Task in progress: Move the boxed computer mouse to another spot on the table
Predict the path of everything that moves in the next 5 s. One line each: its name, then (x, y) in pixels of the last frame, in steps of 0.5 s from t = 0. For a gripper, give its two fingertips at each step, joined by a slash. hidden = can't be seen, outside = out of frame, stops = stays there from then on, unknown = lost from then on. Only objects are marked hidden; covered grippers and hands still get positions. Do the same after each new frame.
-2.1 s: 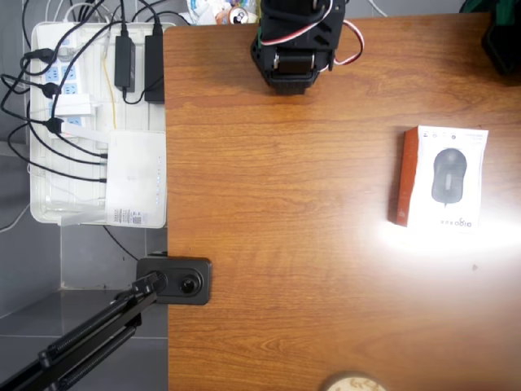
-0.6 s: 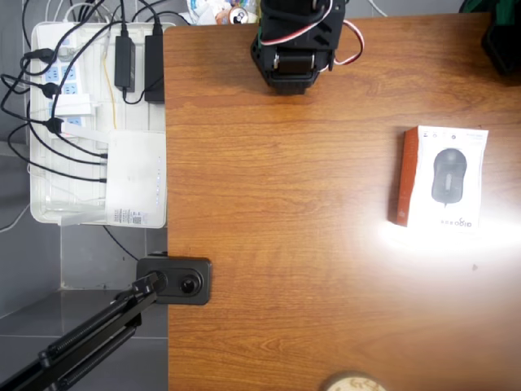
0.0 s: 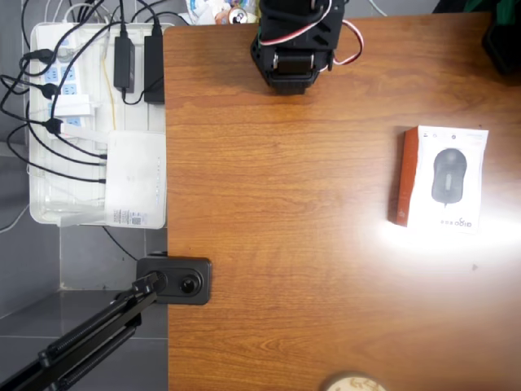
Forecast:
black robot gripper: outside outside outside outside outside outside (452, 154)/(491, 169) (423, 149)/(477, 174) (409, 147)/(471, 173) (398, 148)/(464, 170) (397, 146)/(458, 167)

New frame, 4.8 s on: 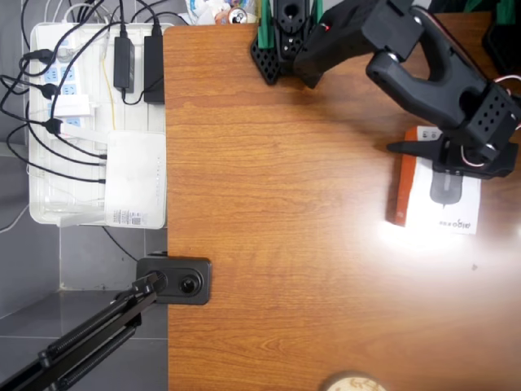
boxed computer mouse: (441, 179) (435, 175) (338, 194) (261, 200) (239, 188) (239, 173) stops
black robot gripper: (388, 147)/(457, 168) (411, 144)/(460, 167) (341, 157)/(372, 195) (285, 160)/(298, 211) (266, 153)/(269, 207) (262, 138)/(259, 199) (269, 158)/(270, 210) (239, 300)/(242, 320) outside outside outside

